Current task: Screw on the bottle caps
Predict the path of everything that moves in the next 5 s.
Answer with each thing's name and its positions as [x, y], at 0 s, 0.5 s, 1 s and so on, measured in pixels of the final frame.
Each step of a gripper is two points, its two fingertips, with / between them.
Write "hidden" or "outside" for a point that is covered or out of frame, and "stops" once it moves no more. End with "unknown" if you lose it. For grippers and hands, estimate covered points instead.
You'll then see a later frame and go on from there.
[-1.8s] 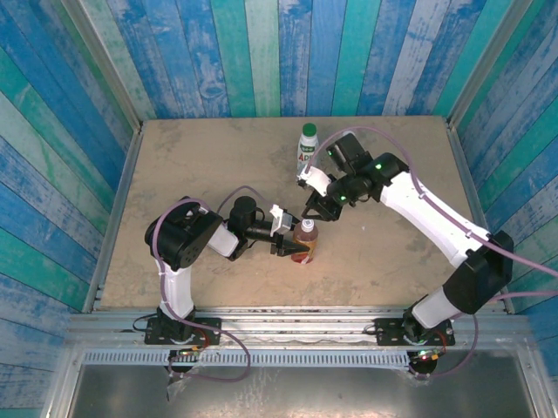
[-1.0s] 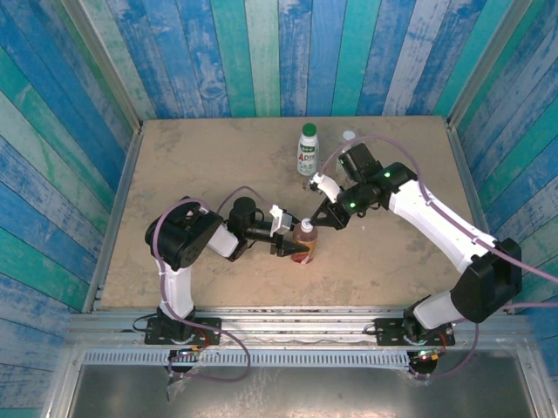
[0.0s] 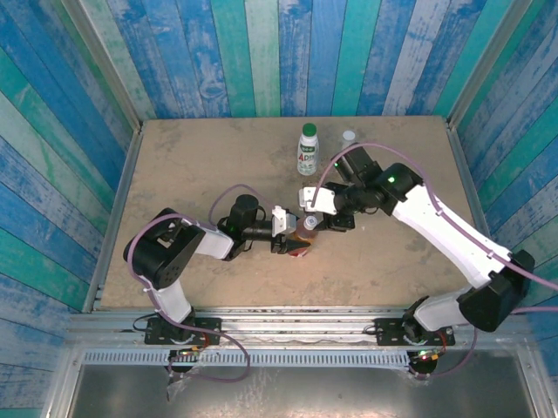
amber tea bottle: [303, 238] [303, 238] [303, 238] [303, 236] [304, 235] [299, 233] [290, 226] stops
robot's left gripper: [308, 225]/[309, 244] [308, 225]/[309, 244] [309, 225]/[309, 244] [309, 224]/[310, 242] [312, 221]/[314, 240] [305, 223]/[308, 242] [298, 212]/[302, 232] stops
robot's right gripper: [315, 228]/[313, 207] [311, 226]/[310, 212] [311, 227]/[310, 217] [310, 225]/[311, 216] [313, 221]/[321, 216] [321, 230]/[327, 202] [319, 232]/[317, 207] [313, 229]/[310, 212] [312, 232]/[309, 217] [312, 234]/[309, 218] [312, 228]/[310, 213]

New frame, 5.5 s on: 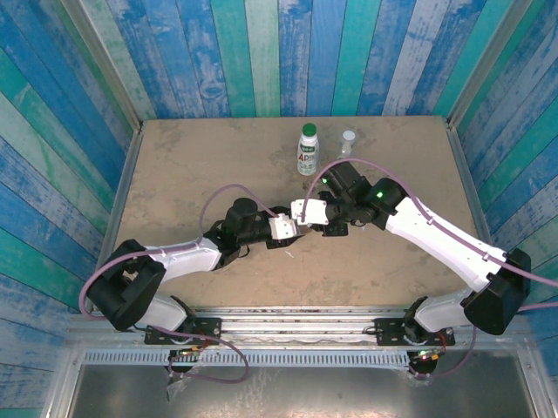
amber tea bottle: [291, 226] [289, 208] [288, 205] [287, 219] [286, 221] [287, 216] [289, 211] [289, 214] [287, 217] [286, 219] [287, 213]
white bottle cap: [309, 221] [309, 204] [308, 204] [307, 218] [306, 221] [307, 215] [310, 209] [310, 214] [309, 219] [306, 221] [308, 212]
robot's left gripper: [300, 214]/[304, 234] [296, 192]/[303, 211] [297, 189]/[303, 208] [295, 206]/[300, 225] [296, 208]/[300, 228] [296, 208]/[300, 228] [295, 187]/[301, 206] [297, 194]/[302, 213] [297, 207]/[301, 227] [297, 207]/[301, 227] [296, 200]/[301, 220]
robot's right gripper: [311, 227]/[310, 216] [307, 207]/[313, 201] [302, 211]/[316, 200] [312, 231]/[312, 210] [311, 229]/[310, 214] [310, 225]/[309, 215] [308, 201]/[315, 198] [304, 206]/[322, 194] [315, 229]/[314, 205] [311, 226]/[309, 214] [309, 216]/[312, 206]

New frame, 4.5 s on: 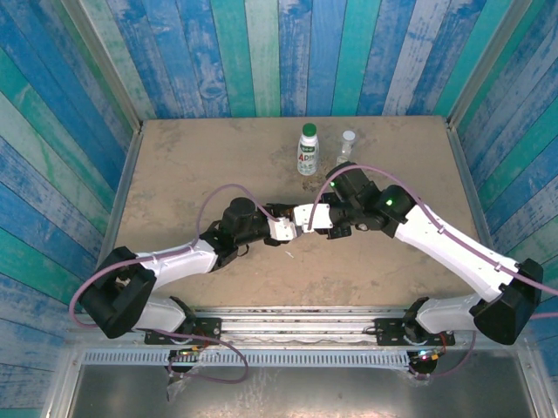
amber tea bottle: [286, 219] [287, 213] [290, 192] [290, 212] [291, 224] [291, 230] [289, 224] [285, 205] [286, 202] [289, 225] [289, 228]
white bottle cap: [306, 221] [308, 212] [314, 196] [310, 213] [308, 224] [308, 229] [307, 222] [307, 205] [306, 205] [304, 224] [305, 226]
robot's left gripper: [297, 207]/[301, 227] [296, 200]/[301, 220] [296, 182]/[303, 200] [299, 199]/[303, 218] [301, 221]/[300, 242] [300, 223]/[300, 244] [300, 221]/[300, 242] [292, 186]/[298, 205] [295, 187]/[300, 207] [302, 218]/[300, 239] [302, 224]/[298, 245]
robot's right gripper: [311, 226]/[309, 214] [309, 217]/[312, 207] [313, 196]/[321, 196] [316, 210]/[329, 190] [312, 234]/[311, 214] [309, 236]/[307, 223] [308, 232]/[308, 224] [304, 202]/[310, 196] [302, 201]/[319, 190] [307, 239]/[305, 219] [303, 234]/[302, 226]

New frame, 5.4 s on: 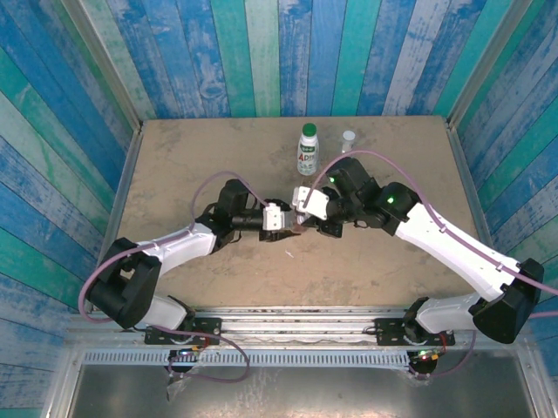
amber tea bottle: [289, 222] [294, 199] [296, 216] [300, 232] [299, 224] [298, 217] [303, 215] [307, 215] [304, 209] [298, 200] [295, 196]
white bottle cap: [304, 219] [316, 203] [314, 216] [316, 229] [315, 220] [313, 210] [312, 202] [310, 196] [306, 189] [298, 180] [296, 176]
robot's left gripper: [300, 213]/[300, 234] [301, 190]/[307, 208] [306, 207]/[308, 227] [314, 226]/[311, 246] [313, 227]/[309, 248] [307, 207]/[309, 227] [312, 200]/[315, 220] [314, 202]/[315, 222] [286, 202]/[300, 228] [259, 202]/[280, 225] [250, 197]/[273, 217]
robot's right gripper: [303, 223]/[304, 214] [316, 202]/[323, 201] [313, 215]/[325, 197] [315, 238]/[315, 223] [314, 234]/[314, 225] [310, 211]/[315, 206] [310, 207]/[326, 188] [305, 203]/[311, 195] [302, 193]/[309, 186] [292, 182]/[299, 177] [286, 185]/[302, 171]

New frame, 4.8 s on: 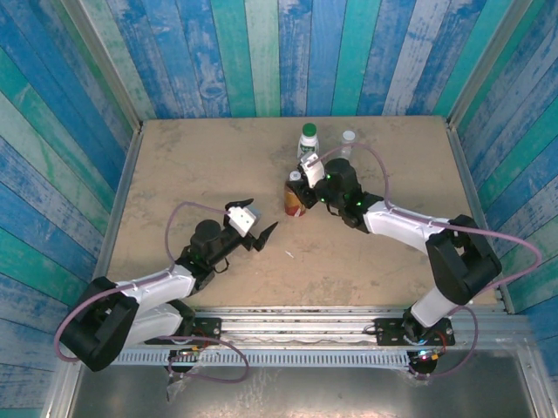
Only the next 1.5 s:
robot's left gripper: [253, 201]/[276, 222] [237, 180]/[263, 197] [186, 189]/[215, 193] [178, 187]/[207, 187]
robot's right gripper: [288, 183]/[298, 175] [303, 166]/[328, 149] [364, 185]/[395, 178] [376, 193]/[406, 189]

